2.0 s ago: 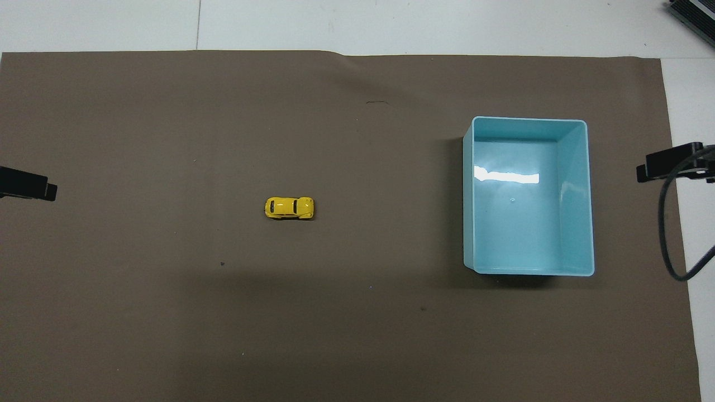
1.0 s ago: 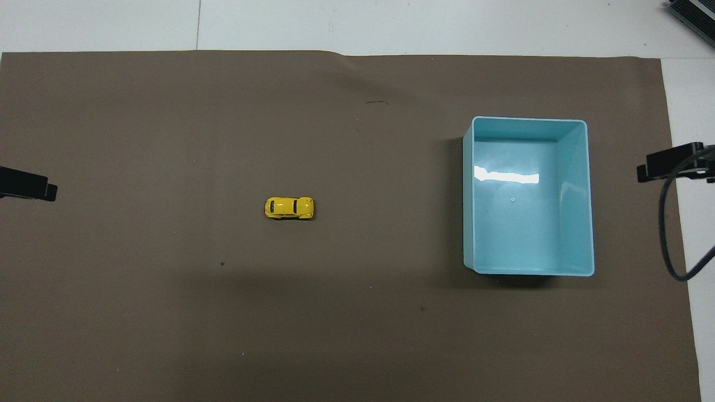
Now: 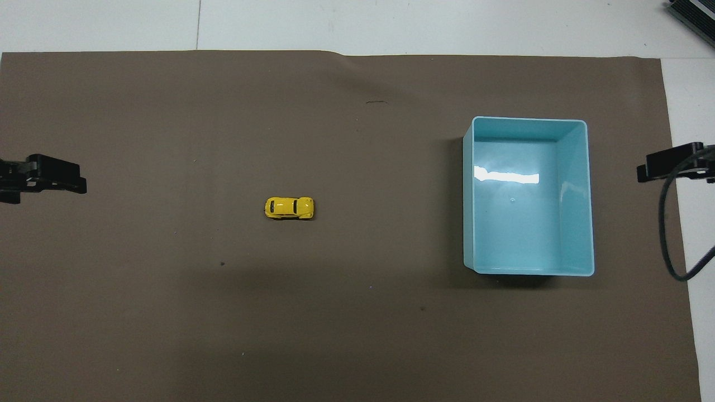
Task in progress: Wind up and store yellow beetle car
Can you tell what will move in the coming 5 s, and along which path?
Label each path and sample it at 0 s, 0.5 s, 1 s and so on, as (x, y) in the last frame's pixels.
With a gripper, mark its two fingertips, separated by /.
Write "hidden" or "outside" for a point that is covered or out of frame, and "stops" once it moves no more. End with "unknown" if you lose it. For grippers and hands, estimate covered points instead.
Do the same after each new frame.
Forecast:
yellow beetle toy car: (289, 208) (289, 208) (289, 208) (289, 208) (289, 208) (289, 208) (289, 208) (289, 208) (288, 207) (280, 204) (254, 198)
left gripper: (86, 185)/(79, 173) (87, 197)/(141, 165) (133, 197)/(167, 149) (200, 193)/(210, 139) (264, 206)/(266, 158) (283, 218)/(284, 171) (289, 226)/(287, 180) (290, 228)/(287, 186) (286, 218)/(285, 197) (276, 214)/(275, 194) (249, 208)/(248, 188)

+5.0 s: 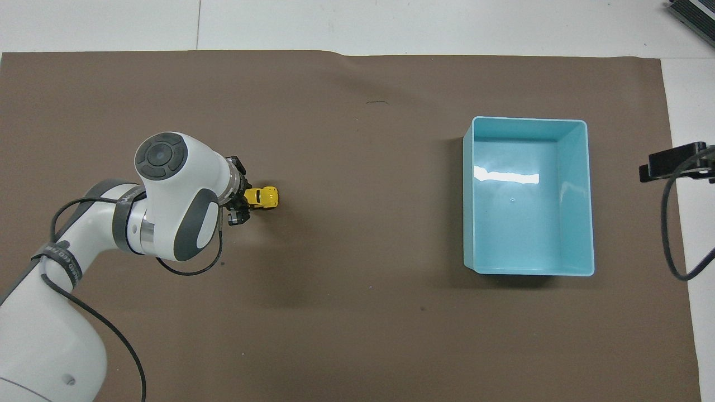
yellow beetle toy car: (255, 198) (232, 197) (232, 197) (232, 197) (239, 196) (294, 195) (422, 192) (428, 189) stops
left gripper: (250, 208)/(249, 188) (229, 207)/(228, 186) (229, 207)/(228, 186) (229, 207)/(228, 186) (234, 209)/(232, 180) (234, 208)/(231, 166) (229, 199)/(227, 155) (213, 182)/(216, 134) (180, 172)/(195, 124) (139, 168)/(171, 129) (99, 169)/(147, 145)
right gripper: (639, 174)/(648, 164) (639, 174)/(648, 164) (639, 174)/(648, 164) (639, 174)/(648, 164) (639, 174)/(648, 164) (639, 174)/(648, 164) (639, 174)/(648, 164) (639, 174)/(648, 164) (636, 174)/(645, 165) (615, 173)/(623, 166) (608, 182)/(621, 182)

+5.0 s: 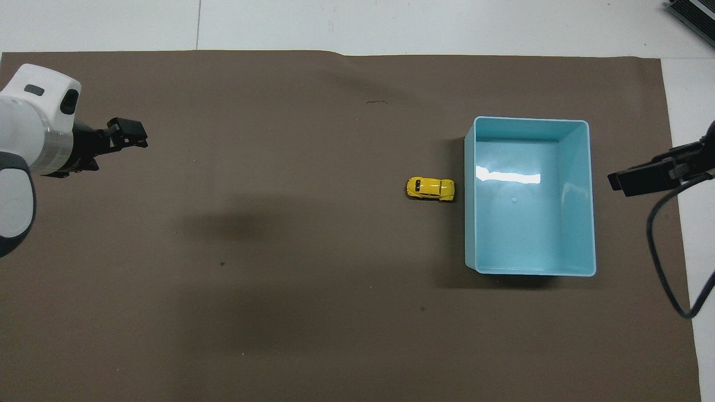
left gripper: (98, 169)/(147, 144) (106, 169)/(135, 166) (96, 176)/(92, 167) (72, 181)/(65, 171) (55, 191)/(47, 181) (52, 190)/(43, 179) stops
right gripper: (609, 181)/(621, 183) (584, 210)/(621, 154) (535, 228)/(553, 165) (491, 216)/(501, 157) (472, 203)/(479, 148) (460, 202)/(466, 147) (446, 201)/(449, 148) (440, 201)/(441, 150) (435, 205)/(435, 158) (433, 208)/(433, 168) (433, 204)/(433, 179)

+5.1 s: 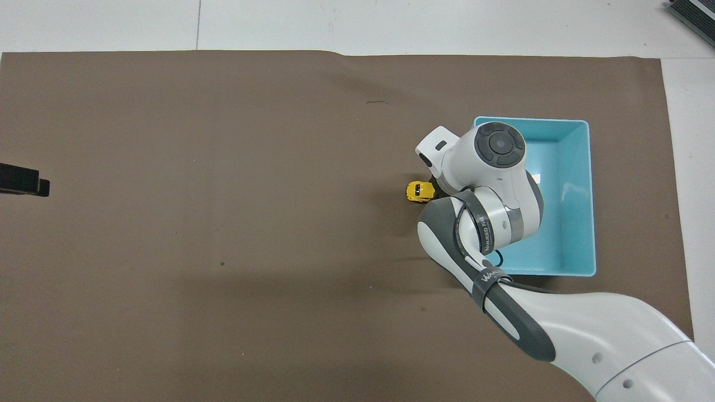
yellow beetle toy car: (430, 192) (423, 190) (428, 184) (458, 186) (494, 184) (531, 192) (537, 197) (532, 207) (524, 208) stops
right gripper: (433, 202)/(433, 182) (427, 200)/(427, 180) (432, 194)/(432, 173) (462, 197)/(462, 174) (499, 196)/(499, 172) (535, 204)/(534, 180) (541, 208)/(539, 185) (535, 218)/(534, 196) (527, 218)/(526, 198) (524, 218)/(523, 197) (525, 220)/(522, 192)

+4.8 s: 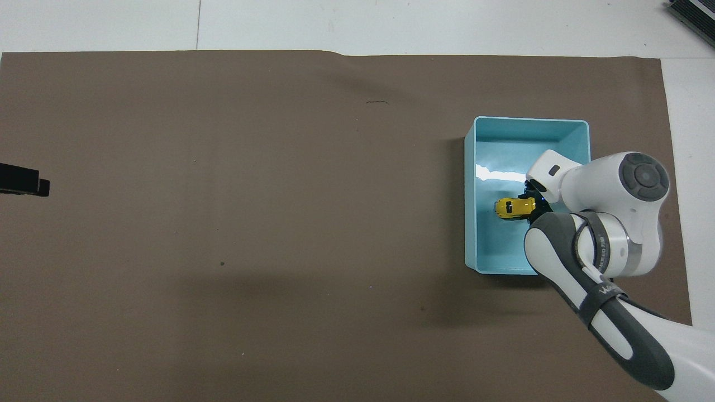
right gripper: (524, 219)/(523, 197) (526, 222)/(521, 187) (531, 223)/(522, 179) (542, 218)/(533, 171) (557, 214)/(553, 163) (566, 215)/(563, 162) (579, 217)/(583, 160) (591, 221)/(606, 162) (599, 221)/(638, 173) (598, 217)/(650, 178) (601, 216)/(656, 187)

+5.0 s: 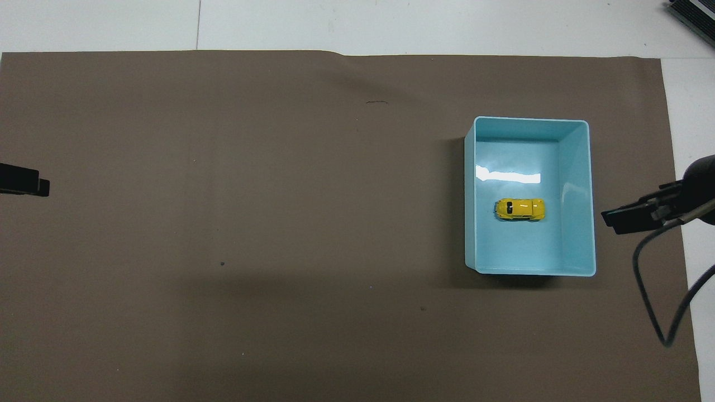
right gripper: (601, 216)/(657, 188) (613, 208)/(654, 190) (602, 202)/(616, 194) (598, 201)/(603, 195) (602, 198)/(607, 193) (611, 193)/(617, 188) stops

